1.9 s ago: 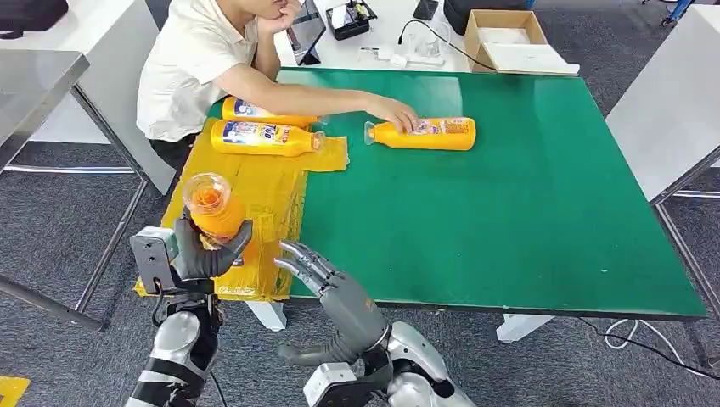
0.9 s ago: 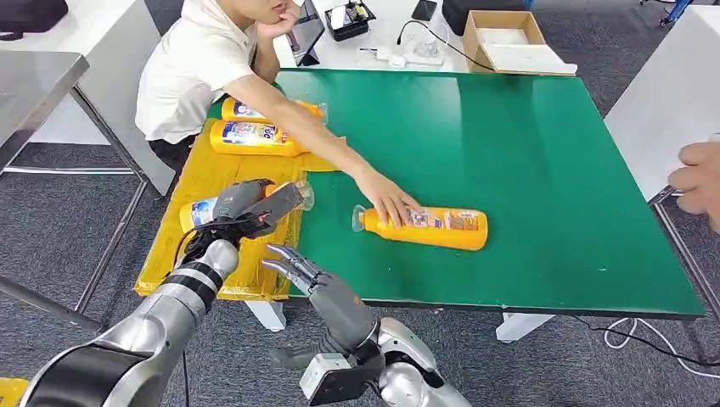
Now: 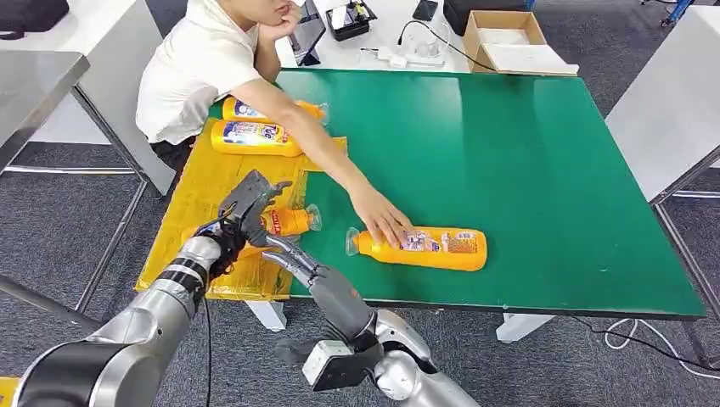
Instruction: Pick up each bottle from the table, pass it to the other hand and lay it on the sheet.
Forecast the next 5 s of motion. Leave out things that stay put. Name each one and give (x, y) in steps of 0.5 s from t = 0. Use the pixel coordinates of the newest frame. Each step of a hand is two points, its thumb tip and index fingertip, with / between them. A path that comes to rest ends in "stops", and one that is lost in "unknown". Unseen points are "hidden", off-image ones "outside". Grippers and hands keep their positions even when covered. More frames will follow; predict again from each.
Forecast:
orange detergent bottle: (248, 233) (250, 235) (246, 196) (248, 172) (253, 164) stops
orange detergent bottle: (421, 246) (421, 246) (421, 246) (421, 246) (421, 246) (421, 245) (420, 244) (419, 244) (418, 240) (416, 235) (412, 233)
left robot hand: (273, 239)/(290, 183) (280, 207)/(250, 159) (247, 224)/(212, 167) (260, 262)/(216, 189) (289, 290)/(248, 202) (305, 292)/(270, 201) (315, 290)/(284, 198) (319, 289)/(293, 195) (320, 285)/(295, 191) stops
right robot hand: (289, 350)/(262, 254) (302, 344)/(273, 260) (334, 335)/(335, 253) (425, 295)/(452, 226) (474, 263)/(508, 201) (462, 260)/(489, 200) (450, 260)/(470, 208) (443, 258)/(463, 215) (438, 257)/(455, 217) (433, 256)/(448, 218) (431, 256)/(446, 218)
human hand (seated person's right) on the left: (401, 215)/(413, 230) (356, 150)/(370, 159) (304, 166)/(308, 182) (285, 159)/(288, 179) (272, 190)/(277, 209) (263, 219)/(262, 238) (263, 220)/(257, 243) stops

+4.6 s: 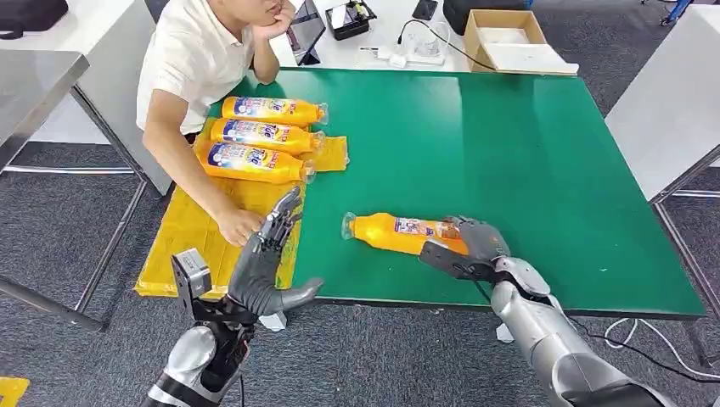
orange detergent bottle: (414, 235) (408, 228) (384, 211) (345, 227) (307, 243) (273, 254) (261, 247) (244, 235) (229, 214) (243, 200) (248, 208)
left robot hand: (322, 281)/(298, 188) (318, 280)/(295, 194) (305, 277)/(279, 211) (306, 275)/(283, 208) (307, 273)/(288, 205) (304, 269)/(288, 204) (288, 261)/(272, 211) (274, 251)/(235, 216) (257, 237)/(193, 202) (255, 225)/(230, 175) (261, 232)/(260, 182)
right robot hand: (432, 256)/(446, 218) (427, 255)/(441, 215) (405, 251)/(417, 204) (374, 268)/(382, 217) (342, 284)/(347, 229) (315, 300)/(317, 239) (311, 313)/(312, 238) (316, 333)/(313, 250) (337, 347)/(326, 267) (347, 333)/(330, 256) (333, 328)/(308, 252)
human hand (seated person's right) on the left: (264, 220)/(257, 244) (264, 220)/(257, 244) (258, 220)/(251, 244) (236, 216)/(224, 244) (214, 212)/(196, 243) (196, 210)/(174, 243) (191, 214)/(174, 244) (191, 215)/(175, 244) (194, 213)/(175, 244) (189, 217)/(173, 241) (186, 219)/(168, 242)

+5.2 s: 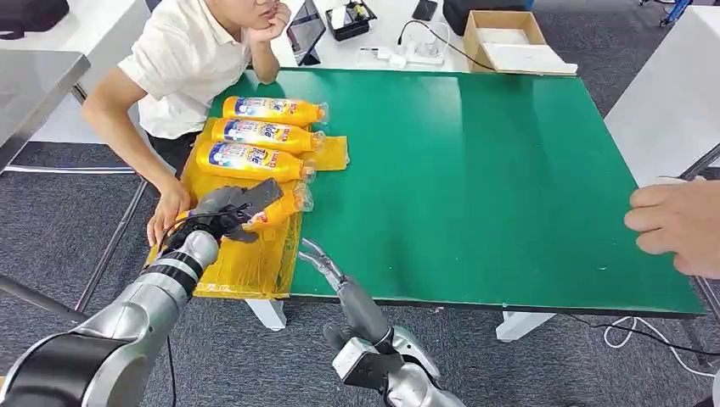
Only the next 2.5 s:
left robot hand: (258, 237)/(254, 188) (259, 239)/(250, 186) (281, 235)/(269, 178) (264, 207)/(221, 152) (254, 226)/(198, 168) (278, 272)/(214, 210)
right robot hand: (326, 328)/(298, 254) (324, 327)/(295, 256) (327, 325)/(301, 255) (345, 332)/(331, 254) (372, 330)/(383, 248) (458, 306)/(486, 246)
human hand (seated person's right) on the left: (187, 217)/(165, 243) (183, 215)/(164, 242) (183, 217)/(172, 241) (180, 203)/(164, 227) (178, 137)/(173, 151) (266, 49)/(273, 60)
human hand (seated person's left) on the right: (259, 27)/(274, 15) (259, 27)/(274, 15) (258, 27)/(273, 15) (237, 20)/(249, 12) (223, 20)/(218, 30) (238, 47)/(232, 57)

